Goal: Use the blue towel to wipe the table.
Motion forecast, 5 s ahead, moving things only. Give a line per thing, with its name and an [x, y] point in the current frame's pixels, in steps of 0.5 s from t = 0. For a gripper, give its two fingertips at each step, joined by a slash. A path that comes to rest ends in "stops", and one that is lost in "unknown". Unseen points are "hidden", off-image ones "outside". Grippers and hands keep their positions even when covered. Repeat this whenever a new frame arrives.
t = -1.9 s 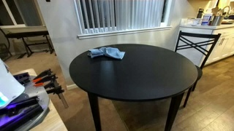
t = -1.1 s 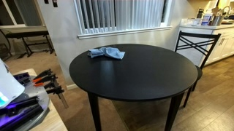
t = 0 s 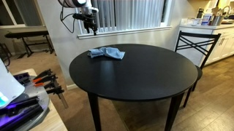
blue towel: [107, 53] [107, 53] [107, 53] [107, 53] [107, 53] [108, 53] [111, 54] [117, 55] [126, 57] [134, 61] [137, 65]
gripper: [95, 35]/[89, 33] [99, 37]/[93, 35] [100, 38]/[95, 37] [101, 46]/[100, 44] [103, 52]/[104, 50] [105, 52]/[106, 51] [108, 53]/[109, 52] [116, 54]/[116, 53] [121, 54]/[122, 54] [130, 57]/[131, 56] [131, 62]/[133, 62]

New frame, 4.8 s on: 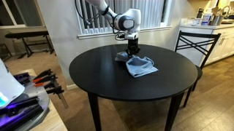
blue towel: [137, 64] [136, 67] [135, 67] [133, 67] [125, 64] [112, 60] [106, 57] [110, 55] [114, 53] [133, 57] [146, 62]
gripper: [131, 60]/[133, 60] [130, 63]/[131, 63] [129, 63]/[131, 63] [127, 63]/[129, 63] [119, 61]/[121, 61] [107, 58]/[108, 58] [98, 55]/[99, 55] [101, 53]/[102, 53] [111, 52]/[112, 51] [129, 54]/[130, 54] [143, 60]/[144, 59]

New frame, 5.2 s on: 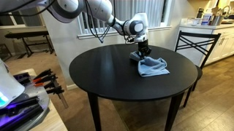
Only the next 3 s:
blue towel: [150, 65] [144, 65] [134, 64] [123, 65] [113, 66] [109, 67] [109, 67]
gripper: [144, 62]/[145, 61] [138, 62]/[140, 62] [128, 61]/[129, 61] [115, 62]/[116, 62] [102, 64]/[104, 64] [97, 64]/[104, 64] [96, 61]/[105, 60]

